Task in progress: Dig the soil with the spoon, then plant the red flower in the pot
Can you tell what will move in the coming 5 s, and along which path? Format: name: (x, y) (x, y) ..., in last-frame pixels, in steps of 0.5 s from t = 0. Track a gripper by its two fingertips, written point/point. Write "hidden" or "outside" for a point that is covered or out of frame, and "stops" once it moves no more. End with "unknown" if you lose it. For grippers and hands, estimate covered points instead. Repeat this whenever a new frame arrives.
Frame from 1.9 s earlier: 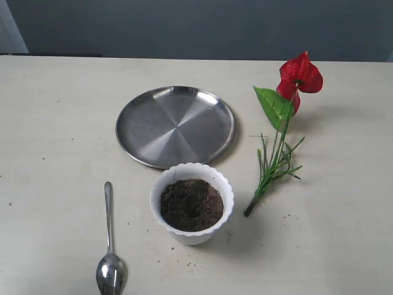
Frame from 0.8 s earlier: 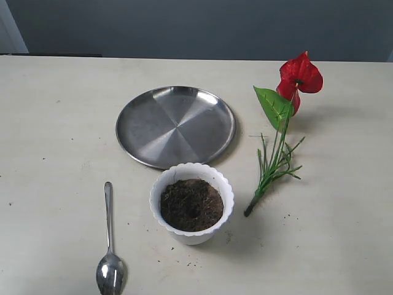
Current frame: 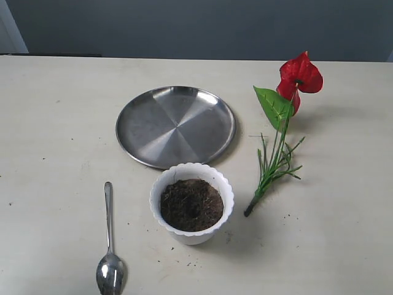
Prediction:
metal spoon: (110, 245) (110, 245) (110, 245) (110, 245) (110, 245) (110, 245) (110, 245) (112, 240) (88, 189) (89, 99) (197, 58)
robot's right gripper: outside (300, 36)/(300, 36) (130, 153)/(130, 153) (70, 175)/(72, 173) (84, 214)/(110, 193) (88, 231)/(113, 211) (94, 216)/(121, 201) (104, 213)/(108, 211) (72, 161)/(75, 159) (62, 60)/(67, 58) outside

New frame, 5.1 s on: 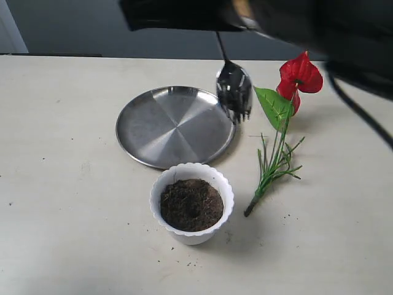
metal spoon: (223, 53) (236, 136) (243, 109) (225, 106) (219, 89) (189, 143) (177, 162) (179, 170) (180, 169) (179, 167) (177, 165)
robot's right gripper: outside (221, 100)/(225, 98) (239, 74)/(244, 73) (225, 63)/(229, 60) (217, 53)/(222, 52) (179, 124)/(183, 123) (157, 126)/(160, 124) (168, 133)/(171, 131) (162, 136)/(166, 135) (168, 136)/(172, 134) (166, 115)/(170, 113)

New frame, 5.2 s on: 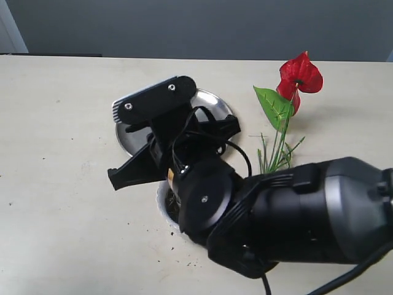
metal spoon: (177, 165) (178, 169) (179, 173) (179, 158) (186, 108) (178, 96) (163, 111) (178, 124) (194, 137) (200, 142) (200, 142)
robot's right gripper: (159, 130)/(163, 129) (170, 133)/(173, 132) (164, 128)/(167, 127) (164, 135)/(167, 133) (187, 57)/(191, 56) (134, 57)/(136, 55) (145, 88)/(148, 86) (187, 105)/(189, 103) (179, 112)/(184, 108) (187, 98)/(203, 89) (237, 93)/(259, 86)

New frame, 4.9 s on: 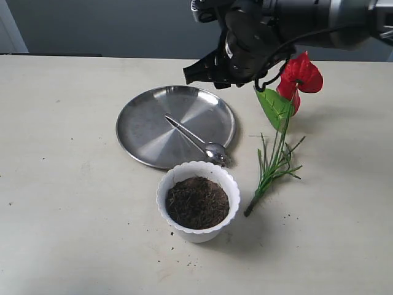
red flower with green stems: (284, 123) (284, 123) (284, 123) (283, 122) (280, 120) (270, 116) (275, 16) (285, 6) (295, 2) (328, 0) (303, 2)
robot's right gripper: (223, 81)/(244, 75) (265, 140)/(288, 140) (272, 137)/(293, 141) (279, 141)/(299, 145) (265, 149)/(284, 154) (272, 146)/(273, 146) (265, 19)/(267, 19) outside outside outside outside

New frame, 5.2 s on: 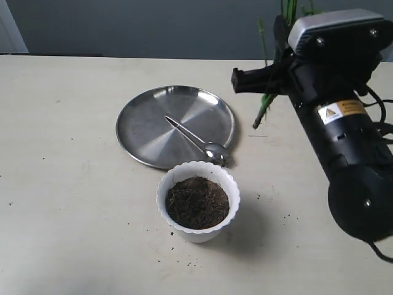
red flower with green stems: (289, 3) (222, 49) (187, 84) (178, 95) (170, 95) (172, 98) (173, 103) (176, 102) (183, 99) (183, 101) (181, 104)
robot's right gripper: (279, 21)/(281, 20) (197, 73)/(199, 72) (188, 117)/(189, 116) (180, 133)/(182, 132) (173, 133)/(174, 132) (165, 138)/(167, 137) (167, 153)/(168, 152) (179, 141)/(180, 140) (181, 146)/(182, 146) (177, 158)/(185, 153) (173, 164)/(186, 154)

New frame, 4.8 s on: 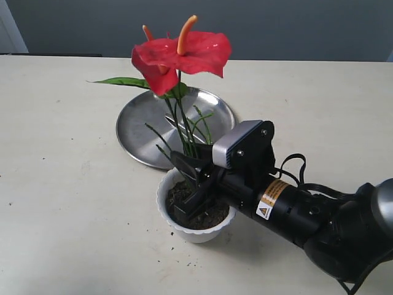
red flower with green stems: (181, 104) (181, 106) (184, 109) (195, 104) (190, 106) (162, 117) (168, 119) (174, 119) (176, 113) (178, 108) (178, 118)
white pot of soil: (198, 202) (198, 202) (198, 202) (198, 202) (198, 202) (198, 202) (198, 202) (198, 202) (198, 202) (198, 202) (203, 226)
robot's right gripper: (173, 164)/(186, 154) (173, 164)/(185, 154) (169, 169)/(186, 155) (166, 175)/(191, 154) (173, 175)/(197, 154) (176, 168)/(178, 165) (185, 153)/(188, 151) (179, 164)/(181, 162) (180, 164)/(182, 161) (186, 168)/(189, 166) (191, 190)/(193, 188)

